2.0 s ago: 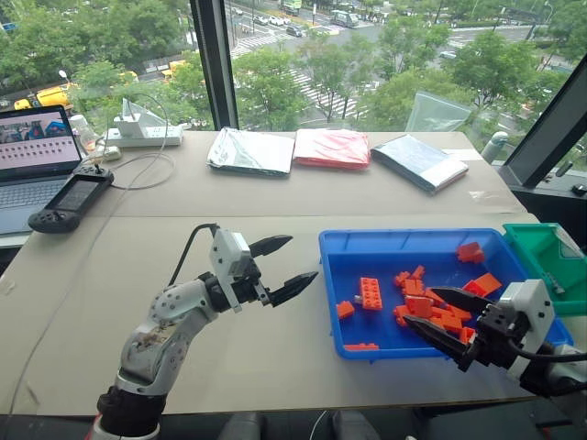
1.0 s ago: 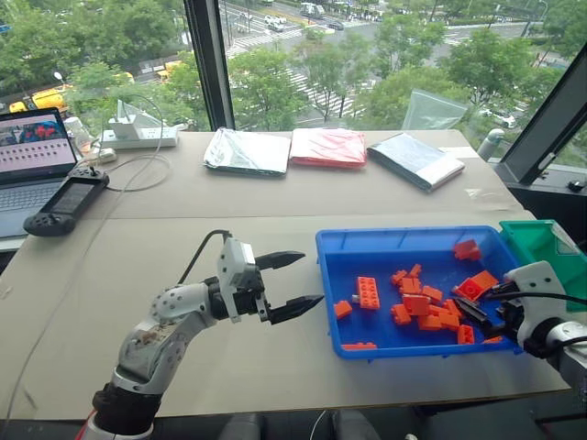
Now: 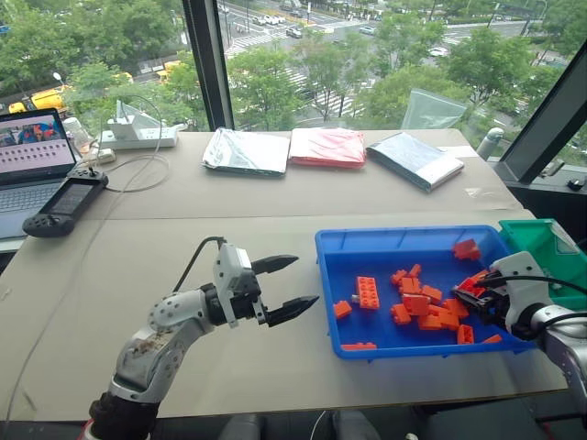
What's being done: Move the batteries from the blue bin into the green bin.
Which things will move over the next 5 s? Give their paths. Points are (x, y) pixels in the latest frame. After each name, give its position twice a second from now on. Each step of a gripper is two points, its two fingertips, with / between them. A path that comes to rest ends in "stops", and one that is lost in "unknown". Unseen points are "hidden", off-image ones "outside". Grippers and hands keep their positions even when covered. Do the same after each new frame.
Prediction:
gray battery: (459, 296) (459, 296) (459, 296) (459, 296) (463, 290) (470, 279) (564, 226) hidden hidden (555, 280) (555, 280)
red square brick: (471, 289) (476, 281) (516, 309) (500, 311) (496, 311) (496, 311) (496, 311) (496, 311) hidden hidden hidden
orange square brick: (456, 309) (456, 309) (456, 309) (456, 309) (462, 314) (478, 324) (481, 325) (481, 325) (481, 325) hidden hidden
right gripper: (452, 291)/(477, 283) (461, 284)/(482, 278) (508, 302)/(524, 297) (455, 289)/(489, 279) (448, 287)/(476, 280) (462, 282)/(471, 274) (562, 225)/(569, 221) (548, 224)/(574, 216) (411, 306)/(439, 278) (409, 313)/(442, 294) (407, 306)/(431, 295)

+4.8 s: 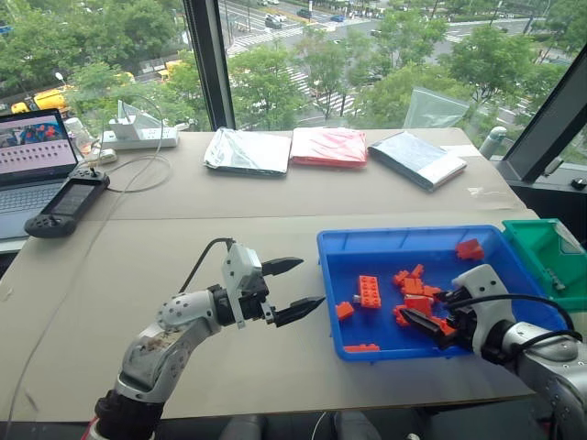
gray battery: (417, 297) (417, 297) (417, 297) (417, 297) (417, 297) (416, 296) (416, 301) (449, 266) (539, 220) (555, 271) hidden
orange rounded brick: (416, 305) (414, 309) (457, 287) (472, 283) (456, 295) hidden hidden hidden (459, 295) stops
small orange brick: (402, 314) (399, 315) (383, 319) (374, 321) stops
right gripper: (400, 311)/(434, 295) (416, 300)/(427, 294) (458, 283)/(468, 274) (466, 267)/(483, 258) (426, 279)/(450, 269) (405, 307)/(421, 293) (407, 305)/(418, 297) (442, 267)/(449, 263) (534, 223)/(542, 218) (558, 238)/(576, 228) (443, 265)/(473, 244)

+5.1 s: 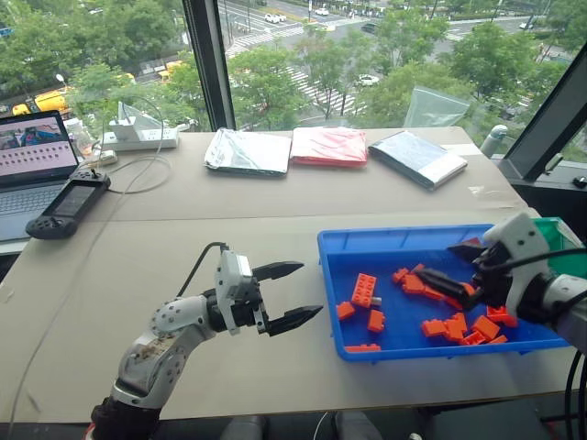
long orange eight-stud brick: (362, 290) (362, 290) (362, 290) (362, 290) (362, 290) (361, 290) (360, 290) (360, 290) (362, 277) (386, 255) (427, 263)
tiny orange brick: (415, 271) hidden hidden hidden hidden hidden (414, 269) (414, 269) (414, 269) (410, 265) (399, 255)
left gripper: (305, 264)/(323, 306) (305, 262)/(324, 304) (306, 261)/(325, 302) (306, 259)/(326, 300) (307, 260)/(328, 300) (309, 260)/(331, 300) (311, 262)/(333, 300) (311, 261)/(334, 299) (313, 258)/(336, 297) stops
right gripper: (415, 271)/(447, 247) (391, 276)/(419, 250) (368, 280)/(392, 253) (372, 297)/(391, 265) (368, 306)/(382, 271) (369, 298)/(385, 271) (362, 296)/(389, 292) (359, 295)/(379, 299) (359, 276)/(375, 281) (373, 247)/(390, 246) (392, 255)/(414, 229)

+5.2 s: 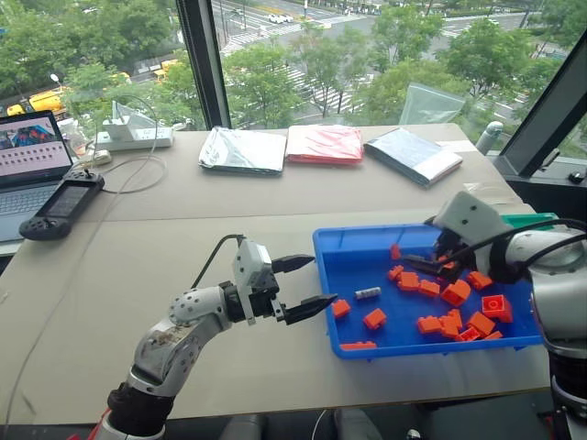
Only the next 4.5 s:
gray battery: (368, 292) (367, 290) (368, 286) (399, 274) (472, 255) (545, 237) hidden hidden hidden hidden
left gripper: (316, 258)/(338, 295) (311, 256)/(335, 292) (309, 254)/(333, 290) (310, 255)/(334, 291) (311, 256)/(335, 293) (312, 257)/(336, 294) (311, 255)/(335, 292) (308, 253)/(332, 289) (306, 247)/(332, 281) (257, 194)/(293, 193)
right gripper: (400, 258)/(424, 223) (364, 297)/(370, 261) (359, 295)/(362, 276) (391, 278)/(393, 270) (466, 259)/(471, 252) (541, 239)/(549, 234) (505, 257)/(528, 241) (425, 281)/(453, 255) (415, 287)/(442, 257) (449, 224)/(491, 225)

